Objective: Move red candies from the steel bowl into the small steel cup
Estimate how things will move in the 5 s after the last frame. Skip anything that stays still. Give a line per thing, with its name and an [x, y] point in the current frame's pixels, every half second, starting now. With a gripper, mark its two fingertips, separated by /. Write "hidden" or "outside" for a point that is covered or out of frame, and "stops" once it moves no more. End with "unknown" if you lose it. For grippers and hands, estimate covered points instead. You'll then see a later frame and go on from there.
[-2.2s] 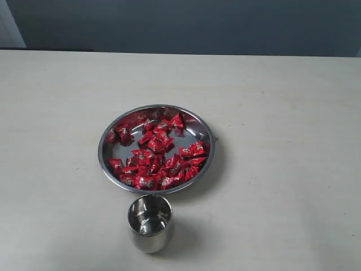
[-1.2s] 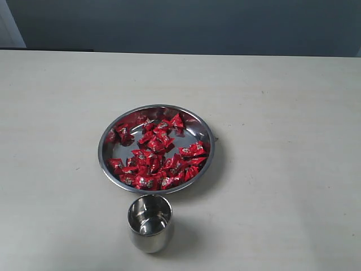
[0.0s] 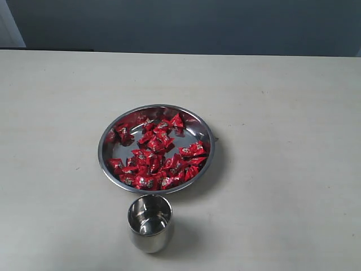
red wrapped candy: [176, 163] [176, 163] [176, 163] [176, 163] [176, 163] [176, 165] [171, 153] [167, 175] [164, 205] [158, 211] [156, 231]
robot's right gripper: outside [200, 52]/[220, 40] [153, 141]/[170, 131] [156, 156]/[173, 146] [159, 164]/[174, 153] [163, 166]/[178, 155] [171, 155]/[172, 154] [129, 143]/[130, 143] [152, 208]/[152, 208] [143, 207]/[143, 207] [132, 214]/[147, 195]

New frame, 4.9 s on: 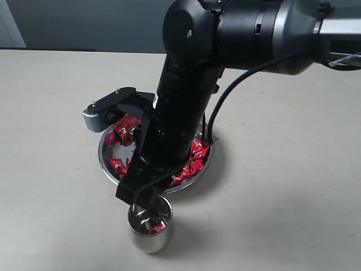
red wrapped candy: hidden [154, 162] [154, 162] [152, 164] [150, 147] [149, 144] [146, 197] [149, 222] stops
red wrapped candy: hidden [149, 156] [149, 156] hidden hidden [156, 153] hidden hidden [156, 153] [155, 156] [152, 154]
robot's right gripper: [134, 212]/[145, 198] [128, 156]/[144, 141] [148, 158]/[163, 148] [139, 168]/[155, 158] [147, 156]/[148, 155] [151, 149]/[152, 148] [143, 209]/[144, 208] [133, 216]/[151, 194] [134, 150]/[151, 137] [142, 161]/[159, 150] [152, 163]/[153, 163]

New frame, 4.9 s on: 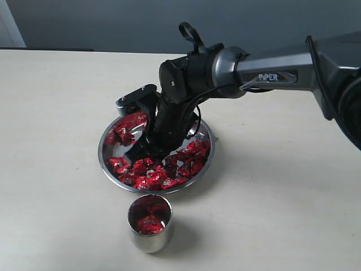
red wrapped candy: [153, 159] [148, 138] [151, 149] [152, 207] [152, 218] [152, 222] stops
robot's right gripper: [150, 165]/[156, 161] [144, 141]/[144, 141] [153, 149]/[154, 149] [147, 201]/[147, 201] [137, 212]/[154, 192] [100, 139]/[118, 127] [116, 137]/[131, 128] [124, 137]/[125, 136] [117, 115]/[117, 115] [115, 139]/[131, 131] [116, 140]/[123, 137]

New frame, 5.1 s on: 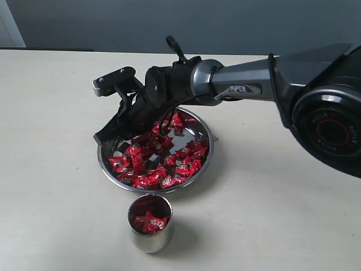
robot's right gripper: [115, 139]/[122, 135] [119, 128]/[127, 123] [157, 189]/[164, 182] [141, 215]/[149, 207] [137, 185]/[152, 173] [160, 162]/[173, 151] [159, 162]/[177, 150] [160, 160]/[178, 151] [157, 170]/[175, 161] [160, 147]/[161, 147] [146, 162]/[146, 162]

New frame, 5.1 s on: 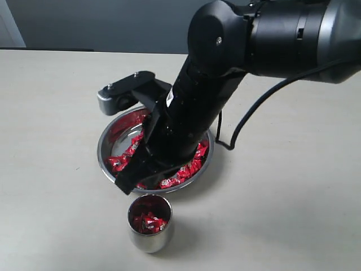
robot's right gripper: [142, 186]/[142, 186] [149, 212]/[150, 211] [133, 185]/[150, 165] [126, 172]/[142, 156] [153, 132]/[170, 124] [153, 141]/[169, 133] [144, 151]/[161, 144] [150, 134]/[151, 134] [154, 176]/[155, 175] [146, 209]/[147, 208] [135, 214]/[152, 194]

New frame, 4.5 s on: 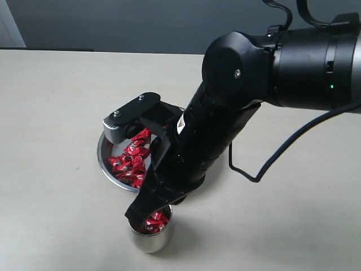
red wrapped candy: hidden hidden hidden [169, 139] [169, 140] [170, 141] hidden hidden [155, 220] [155, 217] [155, 216]
robot's right gripper: [146, 209]/[147, 208] [135, 214]/[152, 194] [147, 148]/[163, 138] [147, 141]/[161, 133] [158, 139]/[172, 132] [160, 146]/[174, 138] [165, 136]/[166, 136] [152, 153]/[153, 152] [153, 218]/[154, 217] [139, 224]/[154, 203] [168, 161]/[182, 146]

